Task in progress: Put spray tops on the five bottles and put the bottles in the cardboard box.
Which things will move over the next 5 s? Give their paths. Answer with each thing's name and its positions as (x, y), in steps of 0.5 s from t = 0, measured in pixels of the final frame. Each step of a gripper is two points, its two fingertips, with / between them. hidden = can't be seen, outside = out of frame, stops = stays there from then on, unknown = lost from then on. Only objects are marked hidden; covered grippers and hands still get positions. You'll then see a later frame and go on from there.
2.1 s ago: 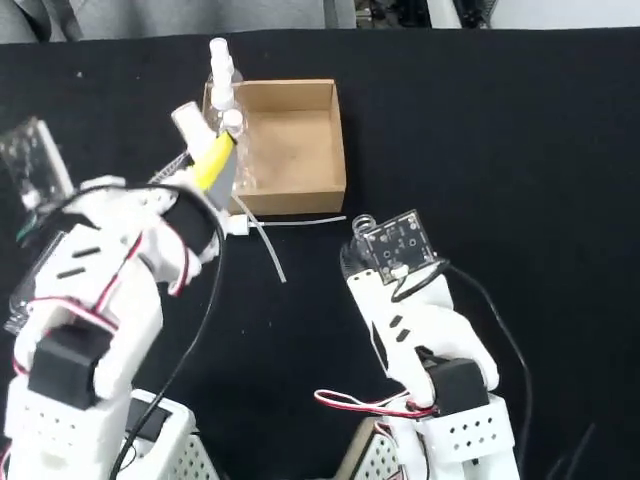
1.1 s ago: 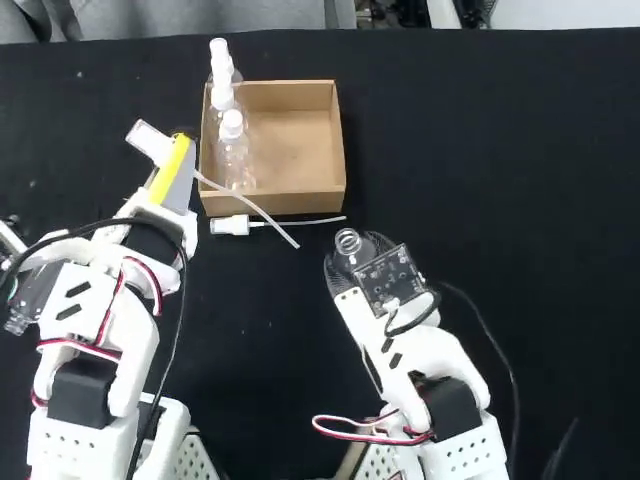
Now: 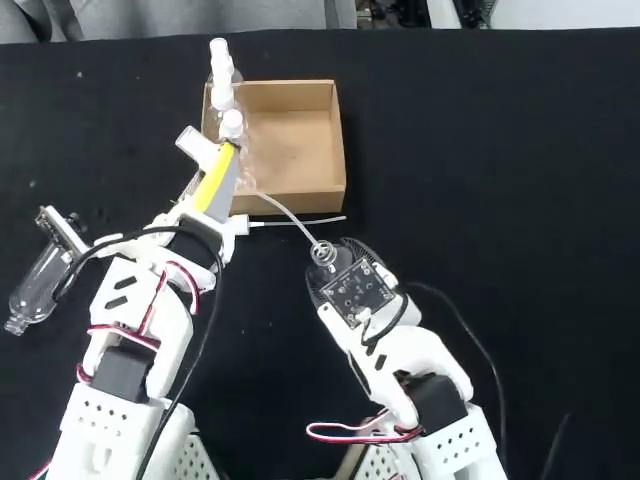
white spray top: (224, 171) (224, 176) (249, 192) (274, 207) (293, 218) (303, 228) (307, 238) (311, 242) (315, 236) (314, 233) (311, 241)
left gripper: (214, 154)/(234, 143) (215, 160)/(238, 151) (239, 178)/(264, 170) (264, 197)/(290, 189) (285, 208)/(311, 206) (280, 205)/(309, 204) (255, 194)/(292, 188) (232, 188)/(272, 179) (210, 191)/(245, 179) (202, 194)/(227, 185) (218, 206)/(236, 201)
right gripper: (308, 270)/(345, 239) (308, 270)/(345, 239) (308, 270)/(345, 239) (308, 270)/(345, 239) (308, 270)/(345, 239) (308, 269)/(345, 238) (307, 269)/(344, 238) (307, 266)/(344, 236) (305, 261)/(343, 233) (302, 258)/(340, 231) (297, 262)/(334, 234)

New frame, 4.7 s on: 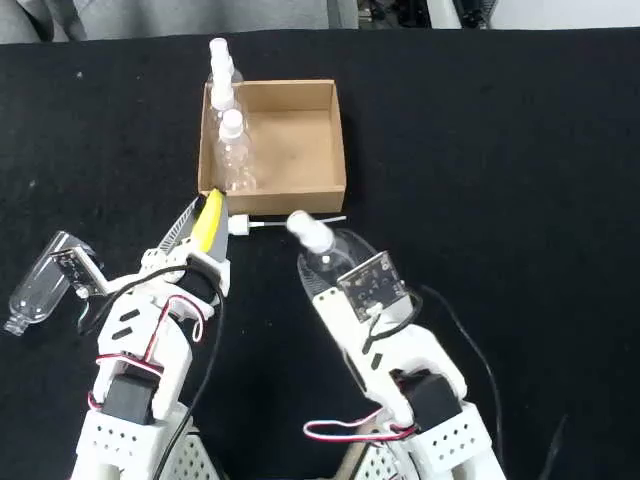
white spray top: (312, 233) (310, 247) (307, 260) (305, 274) (306, 275) (313, 269) (315, 267) (315, 267) (327, 257) (346, 240) (336, 203)
clear plastic bottle: (331, 262) (325, 269) (320, 276) (314, 283) (312, 284) (318, 280) (319, 279) (319, 279) (329, 267) (345, 247) (336, 214)
left gripper: (202, 196)/(221, 189) (229, 213)/(246, 209) (255, 231)/(271, 230) (282, 248)/(296, 250) (272, 242)/(288, 243) (229, 223)/(248, 220) (199, 223)/(217, 218) (174, 229)/(190, 222) (164, 231)/(177, 225) (163, 231)/(173, 227) (163, 232)/(172, 228)
right gripper: (300, 257)/(338, 230) (295, 265)/(331, 237) (291, 272)/(323, 245) (286, 280)/(316, 252) (284, 280)/(312, 251) (289, 274)/(321, 246) (290, 272)/(324, 245) (290, 272)/(324, 245) (298, 257)/(335, 231) (312, 231)/(352, 208) (303, 198)/(344, 175)

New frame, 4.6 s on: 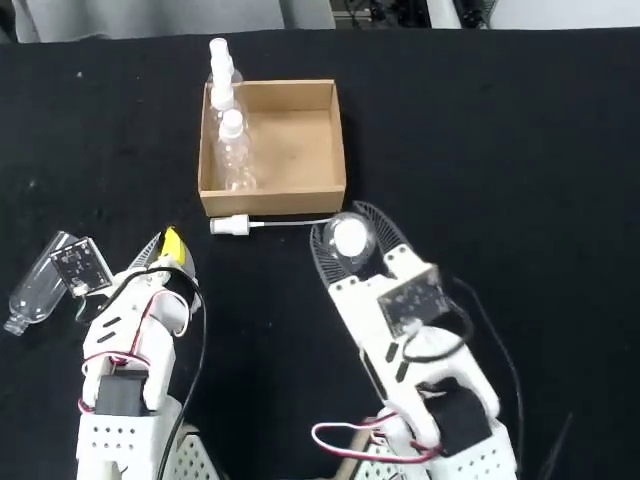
white spray top: (350, 237) (333, 195) (315, 153) (315, 113) (321, 82) (310, 74) (300, 66) (293, 62) (291, 72) (295, 74) (298, 76)
clear plastic bottle: (348, 243) (333, 207) (317, 171) (316, 139) (321, 115) (310, 106) (300, 98) (294, 94) (292, 105) (296, 108) (299, 110)
right gripper: (315, 226)/(356, 203) (300, 191)/(341, 168) (286, 157)/(327, 133) (286, 125)/(328, 107) (291, 100)/(335, 91) (282, 92)/(326, 82) (273, 82)/(318, 74) (268, 77)/(311, 70) (269, 87)/(310, 80) (272, 90)/(314, 83) (274, 93)/(318, 86)

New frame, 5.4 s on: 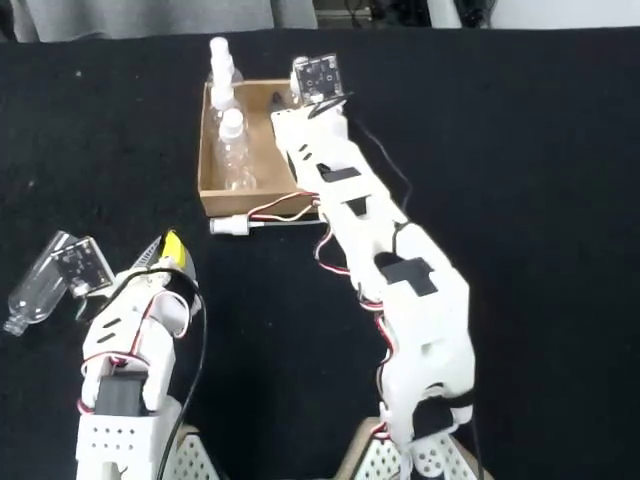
left gripper: (163, 234)/(173, 230) (163, 234)/(173, 230) (163, 234)/(173, 230) (163, 234)/(173, 230) (163, 234)/(173, 230) (157, 235)/(166, 230) (153, 235)/(162, 230) (151, 235)/(160, 230) (139, 237)/(147, 231) (83, 249)/(91, 242) (18, 274)/(25, 268)
right gripper: (276, 95)/(321, 88) (277, 101)/(322, 92) (279, 107)/(323, 98) (281, 115)/(326, 104) (282, 122)/(328, 110) (284, 125)/(330, 113) (286, 123)/(333, 112) (291, 126)/(337, 115) (289, 137)/(333, 123) (255, 161)/(297, 141) (240, 190)/(278, 168)

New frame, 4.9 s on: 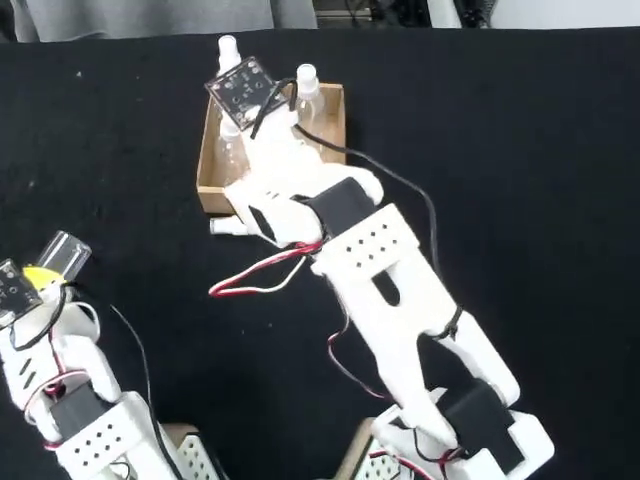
clear plastic bottle: (47, 281) (47, 281) (47, 281) (47, 281) (47, 281) (47, 281) (48, 282) (51, 276) (57, 271) (64, 267) (109, 270)
left gripper: (20, 272)/(26, 266) (10, 281)/(21, 275) (16, 278)/(45, 276) (28, 271)/(75, 278) (29, 268)/(76, 280) (27, 266)/(69, 282) (33, 268)/(71, 284) (41, 270)/(77, 283) (47, 267)/(82, 281) (53, 264)/(88, 279) (96, 269)/(124, 291)
right gripper: (237, 185)/(275, 163) (254, 209)/(289, 186) (298, 222)/(335, 203) (346, 236)/(385, 222) (361, 238)/(402, 226) (368, 236)/(410, 227) stops

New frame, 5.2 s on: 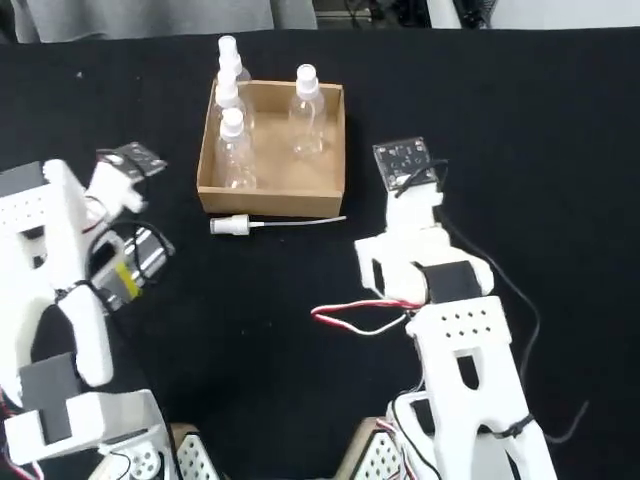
clear plastic bottle: (127, 271) (157, 281) (186, 290) (200, 294) (204, 295) (205, 295) (205, 295) (205, 295) (206, 294) (227, 291) (261, 289)
left gripper: (113, 271)/(139, 296) (151, 274)/(172, 303) (189, 278)/(204, 309) (191, 276)/(207, 304) (170, 272)/(191, 292) (136, 264)/(162, 280) (93, 268)/(125, 284) (87, 288)/(121, 304) (100, 302)/(140, 314) (120, 301)/(168, 306) (146, 300)/(203, 297)

